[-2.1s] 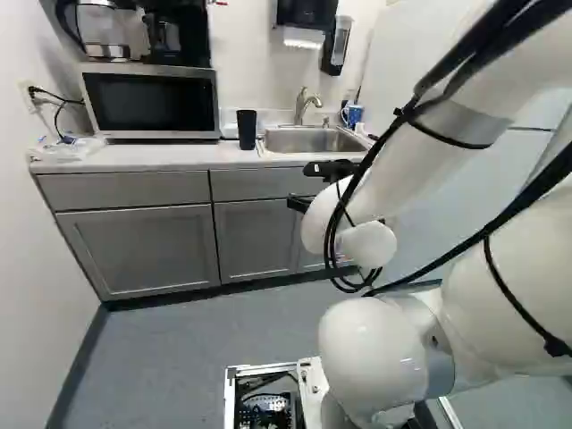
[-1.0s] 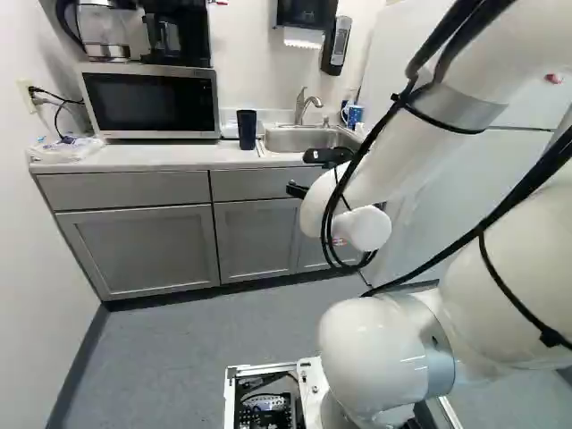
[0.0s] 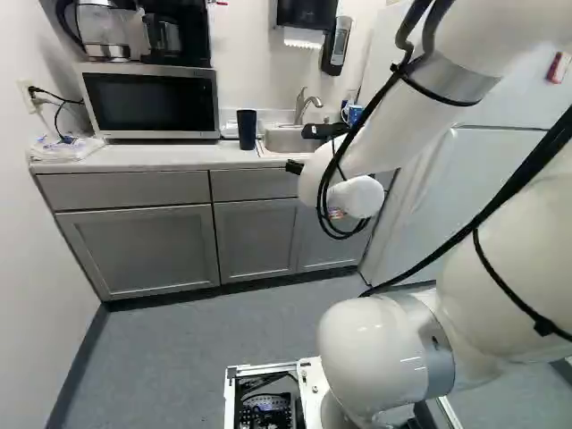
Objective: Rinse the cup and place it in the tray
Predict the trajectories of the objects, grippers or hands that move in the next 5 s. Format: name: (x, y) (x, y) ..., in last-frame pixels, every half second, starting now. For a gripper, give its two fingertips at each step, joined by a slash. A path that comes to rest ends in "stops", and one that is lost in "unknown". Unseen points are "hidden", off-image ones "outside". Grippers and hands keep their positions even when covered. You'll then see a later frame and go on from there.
black two-finger gripper: (290, 166)/(337, 166) (290, 161)/(337, 161) (290, 154)/(337, 155) (290, 147)/(338, 147) (290, 138)/(339, 139) (290, 125)/(340, 126) (290, 113)/(340, 114) (290, 101)/(341, 103) (290, 91)/(342, 93) (290, 84)/(342, 86) (290, 77)/(343, 79)

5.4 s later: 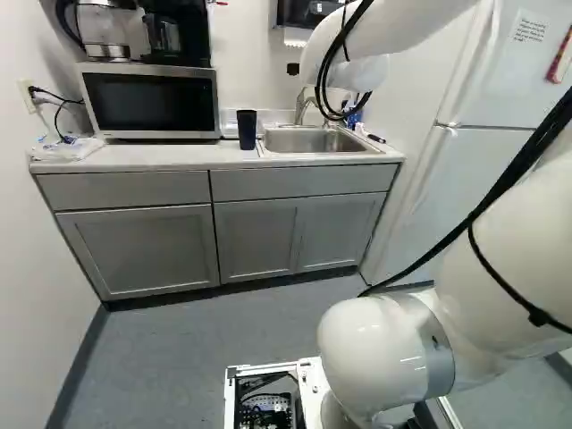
dark blue cup: (247, 130) (247, 130) (247, 130) (246, 130) (243, 132) (240, 135) (243, 137) (246, 140) (245, 142) (238, 143) (233, 144)
metal faucet handle: (302, 94) (302, 94) (302, 94) (302, 94) (301, 94) (303, 94) (312, 95) (321, 96) (328, 98) stops

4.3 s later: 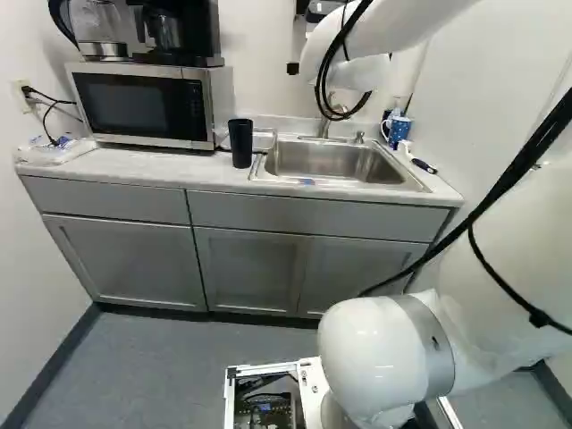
dark blue cup: (240, 143) (235, 144) (230, 145) (223, 146) stops
black two-finger gripper: (290, 71)/(343, 73) (290, 71)/(343, 73) (290, 71)/(343, 73) (290, 71)/(343, 73) (290, 71)/(342, 74) (289, 77)/(338, 79) (289, 85)/(335, 86) (290, 89)/(335, 90) (292, 92)/(335, 93) stops

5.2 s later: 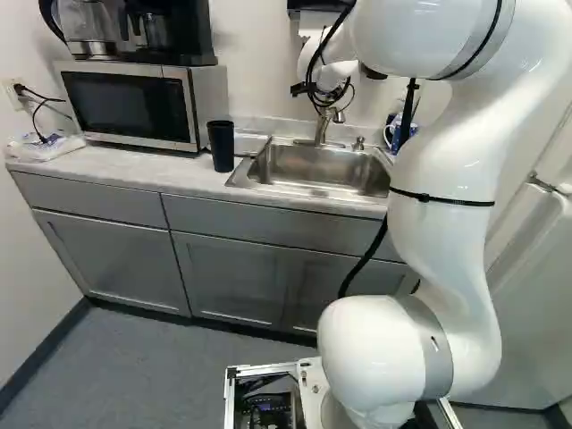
black two-finger gripper: (294, 95)/(333, 96) (294, 96)/(333, 97) (293, 94)/(332, 95) (292, 92)/(332, 93) (290, 90)/(331, 91) (291, 88)/(331, 89) (296, 88)/(337, 89) (305, 86)/(349, 88) (313, 93)/(358, 95) (318, 109)/(363, 112) (319, 129)/(364, 135)

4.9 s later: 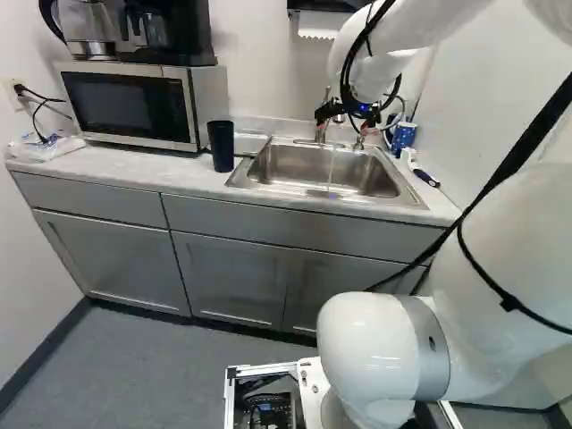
black two-finger gripper: (319, 126)/(364, 132) (319, 140)/(363, 145) (317, 140)/(362, 145) (307, 140)/(352, 143) (293, 141)/(337, 141) (277, 142)/(321, 139) (262, 142)/(305, 139) (246, 143)/(290, 139) (229, 146)/(273, 139) (216, 150)/(260, 142) (211, 152)/(255, 144)

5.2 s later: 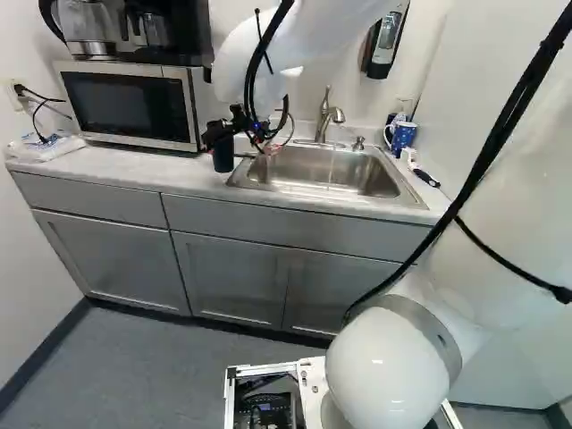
dark blue cup: (222, 146) (222, 146) (222, 146) (222, 146) (222, 146) (222, 146) (222, 146) (222, 146) (222, 146) (230, 141) (242, 133)
black two-finger gripper: (211, 153)/(254, 145) (206, 151)/(250, 146) (203, 150)/(247, 145) (200, 149)/(245, 144) (197, 148)/(243, 143) (198, 145)/(245, 142) (198, 143)/(243, 139) (204, 143)/(238, 140) (209, 144)/(235, 141) (216, 139)/(243, 137) (229, 132)/(256, 130)

